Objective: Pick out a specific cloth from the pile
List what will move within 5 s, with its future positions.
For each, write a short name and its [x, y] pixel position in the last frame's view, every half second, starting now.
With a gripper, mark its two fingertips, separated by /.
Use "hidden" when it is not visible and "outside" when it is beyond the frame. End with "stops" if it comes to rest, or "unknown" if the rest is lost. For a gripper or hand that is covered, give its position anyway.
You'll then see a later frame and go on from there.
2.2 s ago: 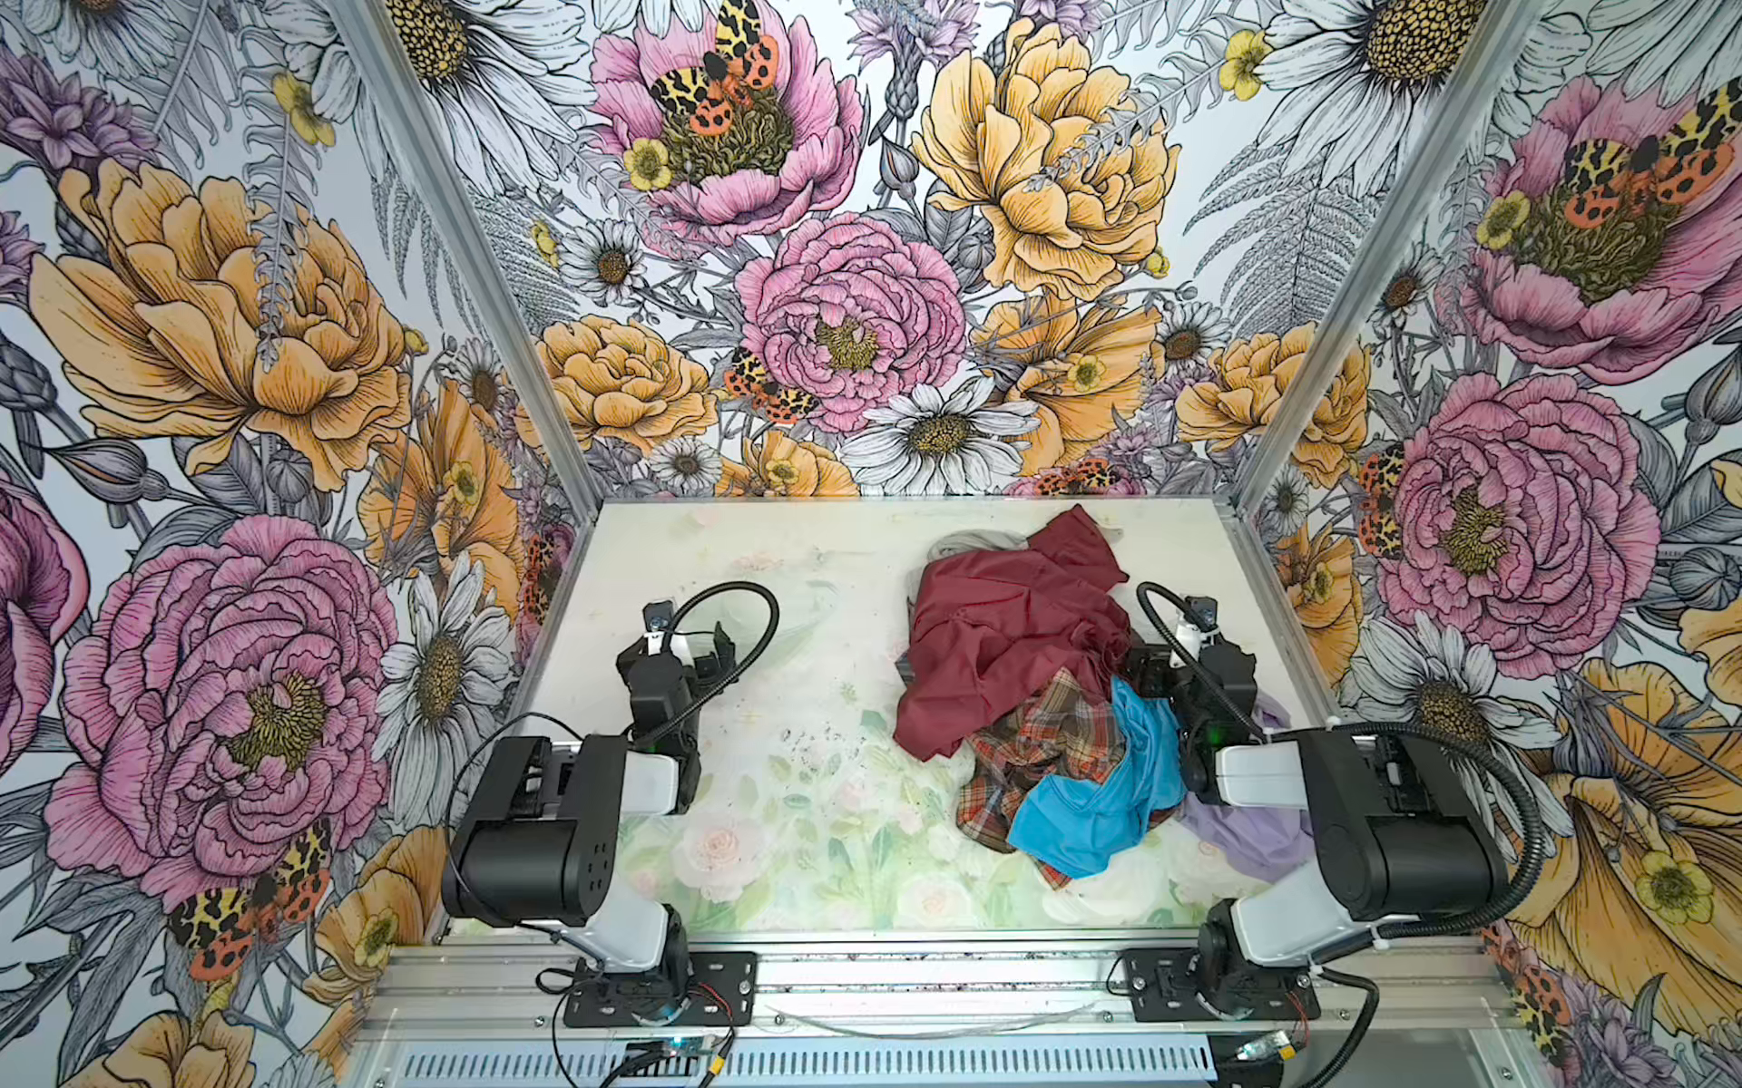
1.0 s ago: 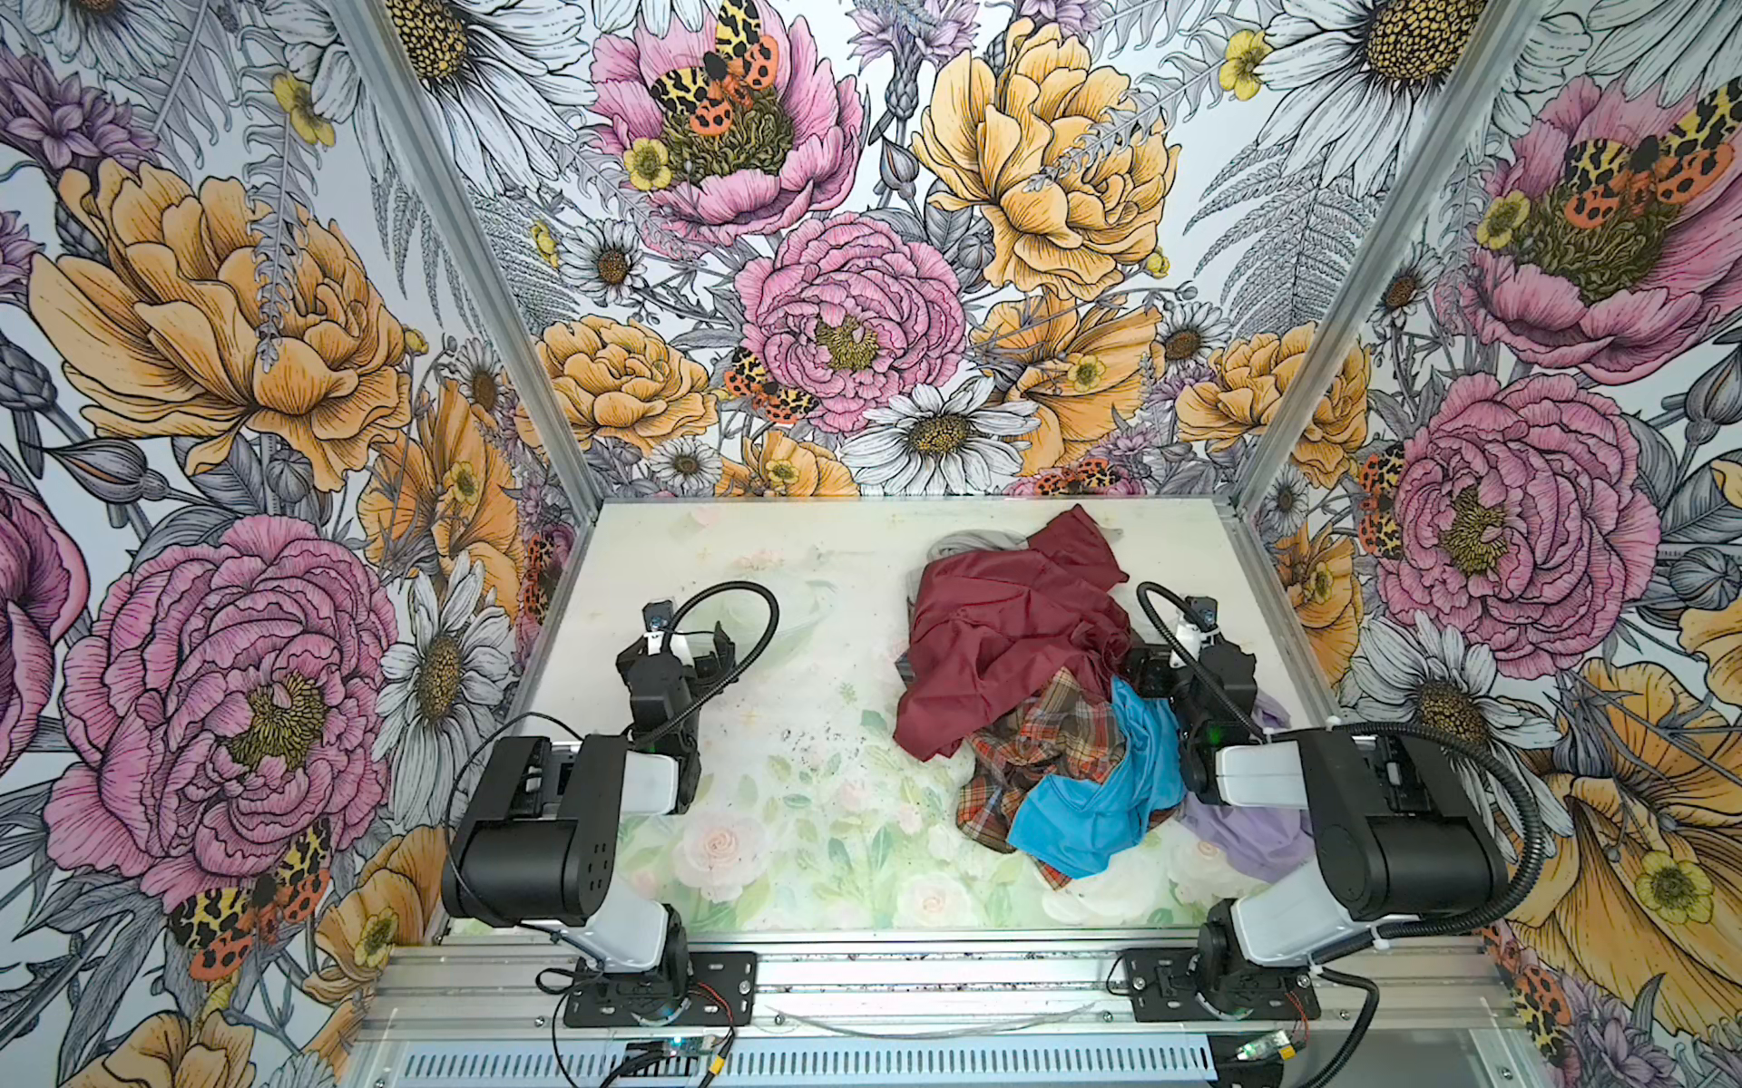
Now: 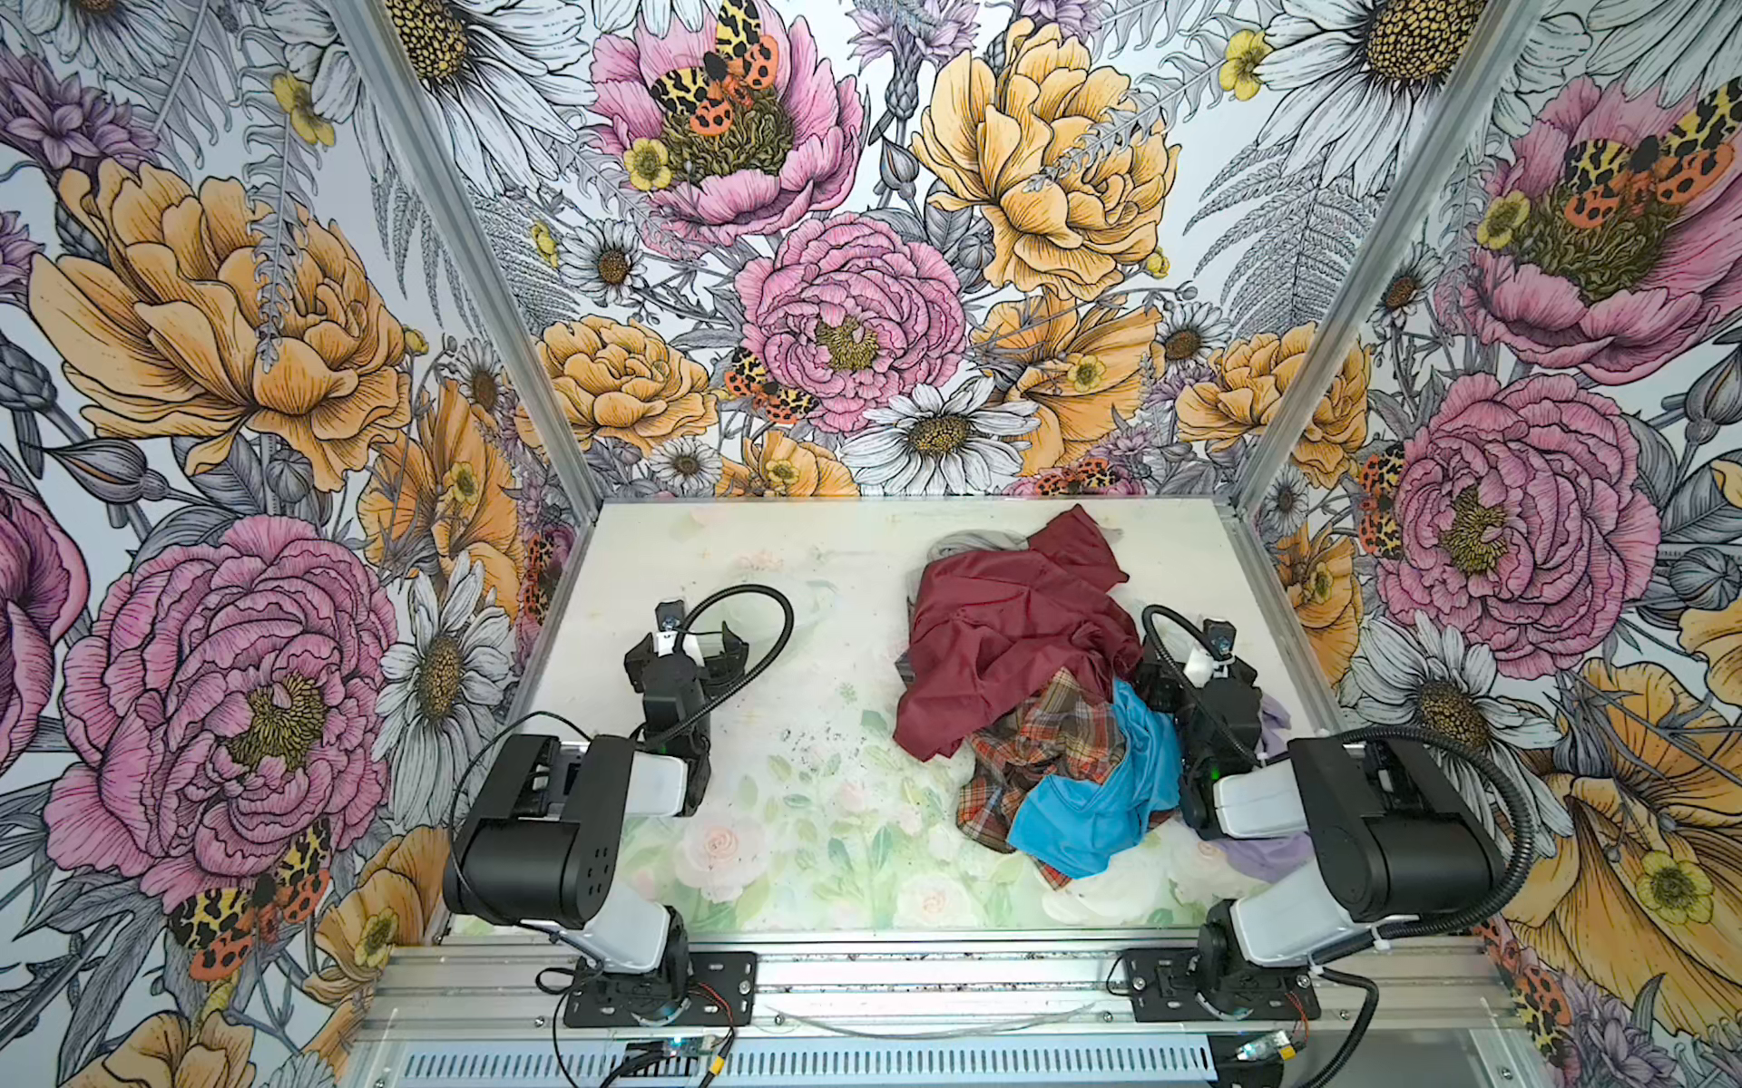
plaid shirt: [1040, 762] [1040, 762] [1040, 762] [1040, 762] [1040, 762] [1040, 762] [1040, 762] [1037, 753] [1043, 715] [1044, 662] [1039, 640]
bright blue cloth: [1105, 792] [1105, 792] [1105, 792] [1105, 792] [1105, 792] [1105, 792] [1105, 792] [1103, 787] [1112, 743] [1126, 700] [1132, 691]
robot's left gripper: [655, 636]/[724, 627] [658, 608]/[729, 601] [719, 581]/[789, 581] [793, 606]/[859, 618] [825, 619]/[889, 636] [826, 621]/[890, 639] [827, 619]/[891, 637] [829, 620]/[893, 638] [832, 621]/[896, 640] [836, 626]/[899, 646] [864, 598]/[930, 622]
robot's right gripper: [1147, 639]/[1218, 650] [1172, 627]/[1246, 647] [1205, 601]/[1278, 631] [1148, 598]/[1219, 612] [1082, 680]/[1139, 676] [1038, 744]/[1089, 731] [1021, 741]/[1063, 731] [1038, 708]/[1040, 707] [1084, 560]/[1086, 560] [1110, 432]/[1113, 432] [1101, 453]/[1103, 453]

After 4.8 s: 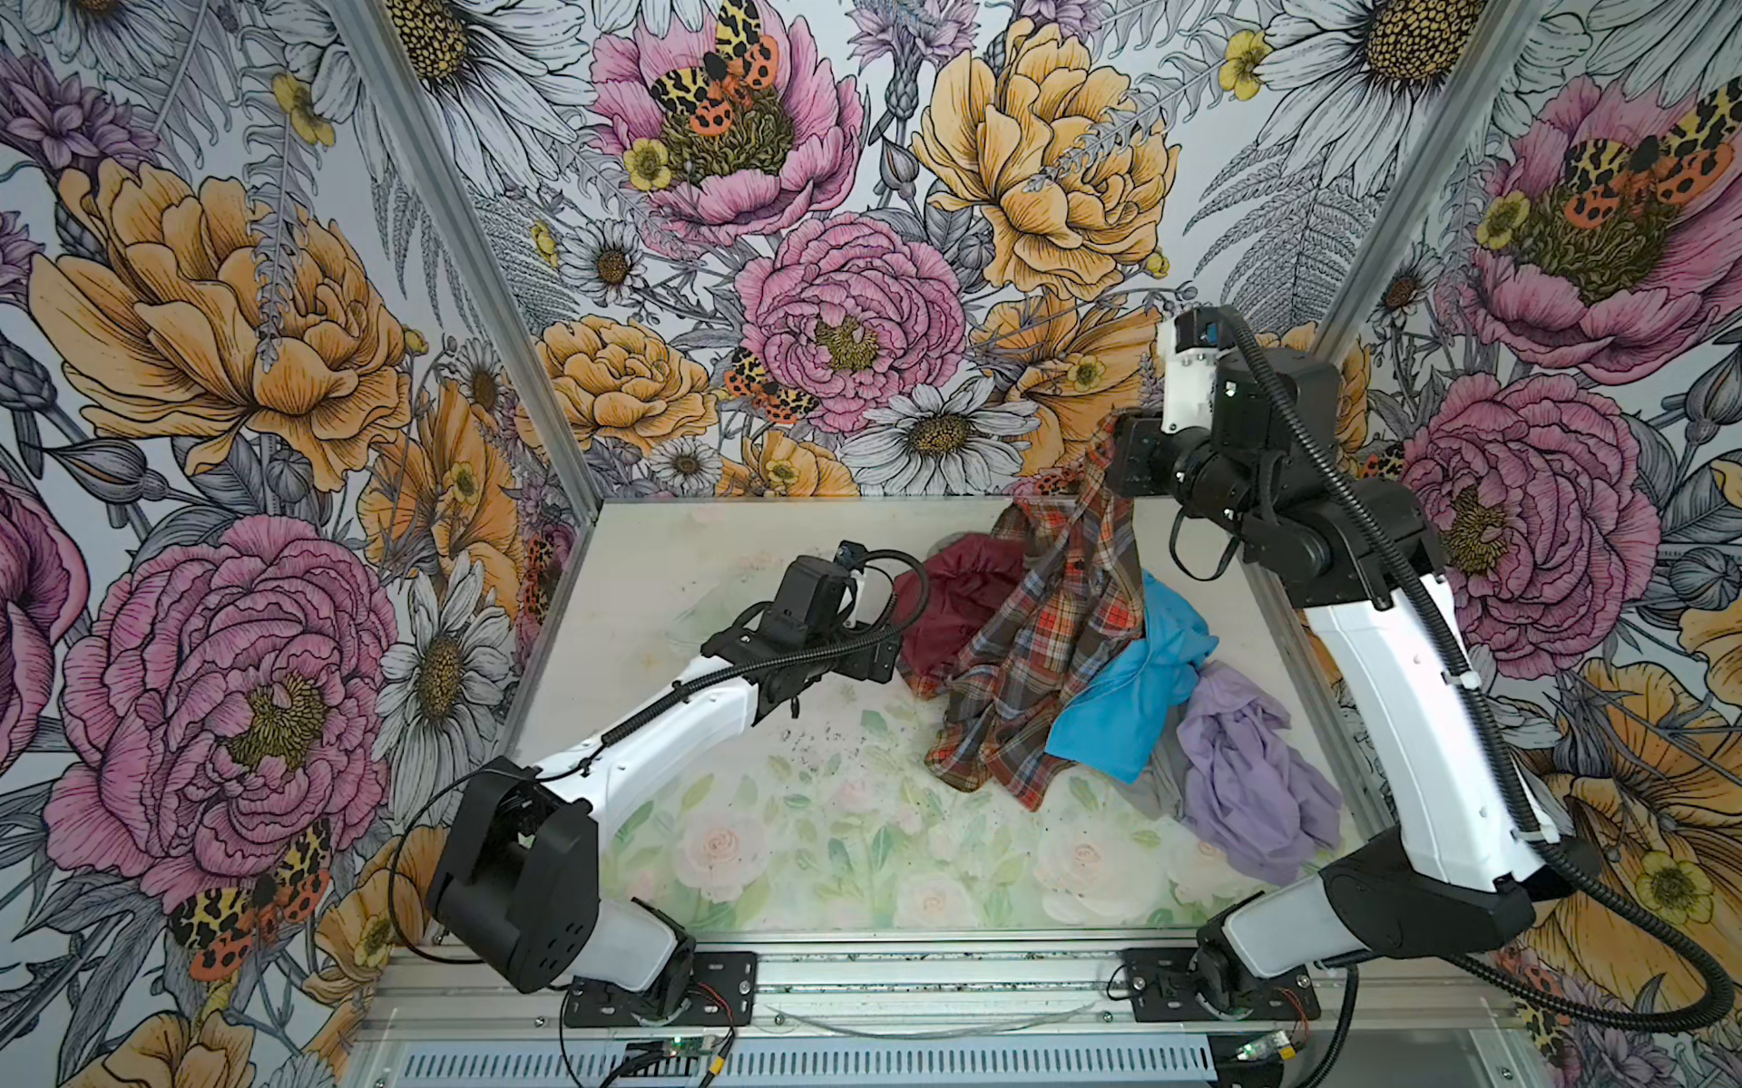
plaid shirt: [1040, 631] [1037, 653] [1045, 658] [1059, 647] [1048, 639] [1029, 628] [1018, 604] [998, 622] [992, 631] [996, 631] [1037, 590]
bright blue cloth: [1132, 685] [1132, 699] [1135, 704] [1138, 707] [1138, 710] [1130, 713] stops
robot's left gripper: [837, 622]/[901, 642] [952, 575]/[1017, 603] [1065, 598]/[1111, 622] [1105, 596]/[1109, 597] [1088, 521]/[1092, 521] [1055, 515]/[1058, 515] [1049, 484]/[1053, 484] [1033, 508]/[1037, 507] [1031, 513]/[1035, 512] [994, 522]/[1031, 518] [944, 504]/[1012, 503]
robot's right gripper: [1119, 422]/[1121, 422] [1105, 456]/[1107, 456] [1139, 453]/[1141, 453] [1160, 474]/[1162, 474] [1127, 537]/[1171, 555] [1137, 530]/[1195, 544] [1092, 587]/[1152, 579] [1053, 616]/[1107, 598] [991, 618]/[1042, 612] [1049, 556]/[1051, 556] [1116, 452]/[1118, 452]

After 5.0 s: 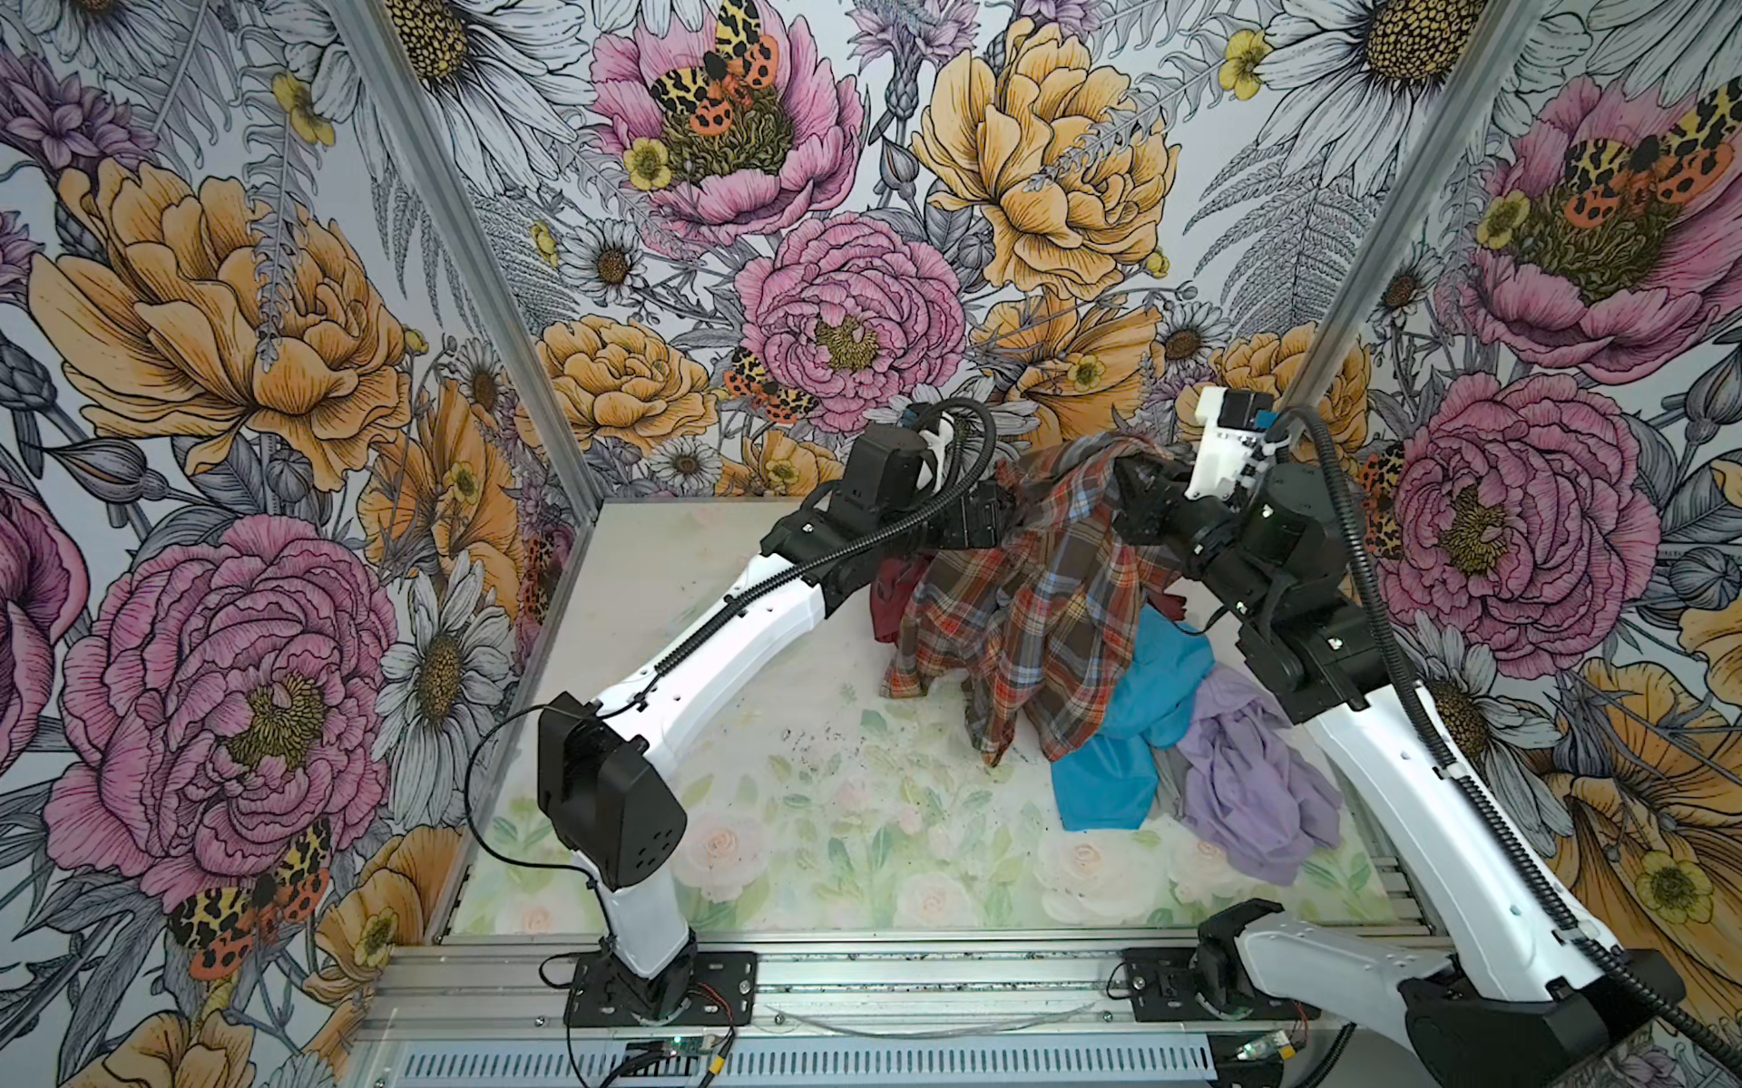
plaid shirt: [1037, 590] [1119, 528] [1230, 476] [1305, 469] [1370, 448] [1322, 496] [1204, 563] [1068, 555] [857, 539] [675, 623] [708, 666]
maroon cloth: [1021, 585] [1026, 585] [1056, 596] [1065, 593] [1071, 593] [1065, 585] stops
robot's left gripper: [944, 504]/[1012, 503] [918, 535]/[984, 541] [953, 532]/[1020, 547] [977, 547]/[1043, 565] [1004, 546]/[1070, 569] [1118, 549]/[1138, 561] [1123, 504]/[1124, 505] [1073, 411]/[1075, 412] [816, 361]/[818, 361] [665, 489]/[666, 488] [658, 563]/[660, 562]
robot's right gripper: [1116, 451]/[1119, 452] [1233, 318]/[1235, 319] [1390, 251]/[1392, 253] [1498, 251]/[1498, 253] [1600, 171]/[1598, 175] [1509, 262]/[1507, 265] [1332, 388]/[1332, 391] [1124, 404]/[1126, 405] [840, 422]/[842, 422] [696, 510]/[698, 510] [709, 557]/[711, 557]

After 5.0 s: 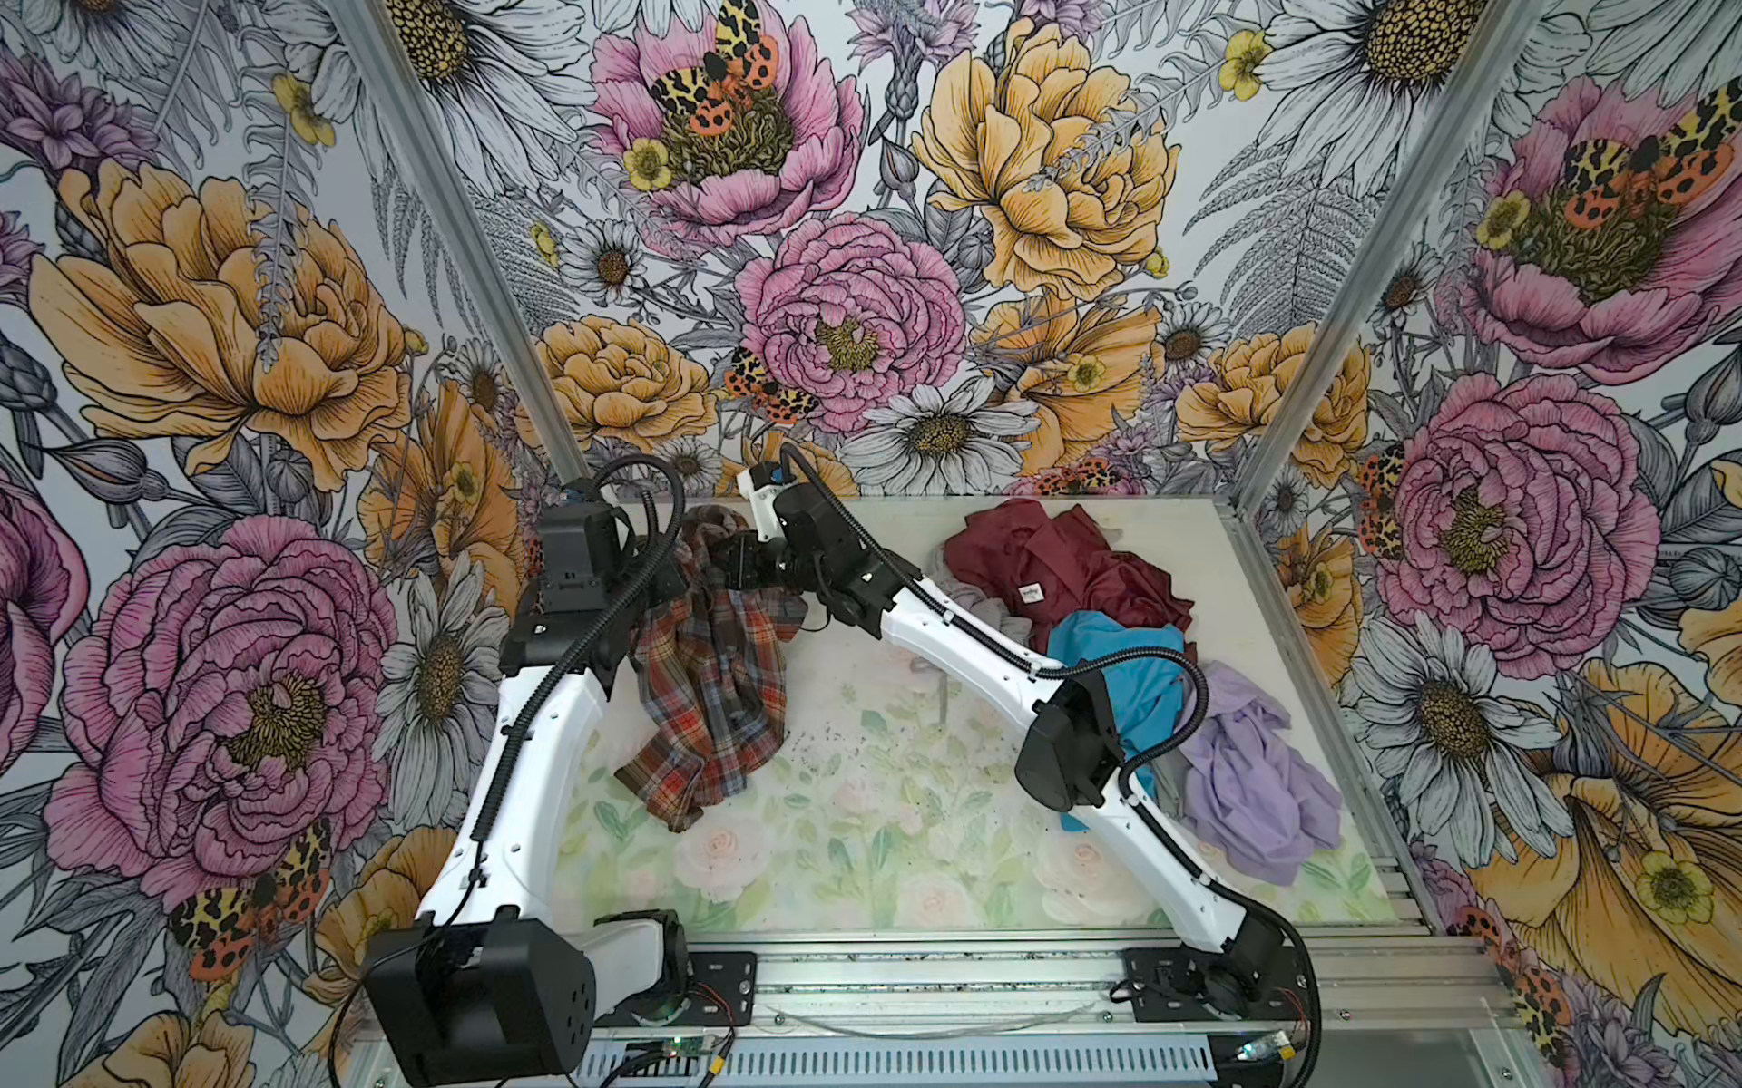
plaid shirt: [708, 664] [708, 702] [708, 700] [708, 691] [708, 688] [698, 681] [682, 655] stops
robot's left gripper: [658, 557]/[660, 556] [664, 623]/[665, 622] [655, 646]/[689, 622] [645, 597]/[710, 564] [744, 658]/[813, 644] [709, 681]/[766, 662] [687, 631]/[748, 612] [697, 572]/[769, 564] [642, 628]/[713, 613] [638, 627]/[709, 613] [649, 640]/[718, 628]
robot's right gripper: [707, 552]/[709, 552] [716, 622]/[723, 622] [720, 631]/[761, 627] [771, 542]/[829, 535] [929, 547]/[988, 545] [991, 571]/[1052, 569] [1084, 560]/[1148, 567] [1119, 556]/[1192, 564] [1152, 592]/[1229, 603] [1146, 623]/[1219, 634] [1158, 609]/[1233, 621]

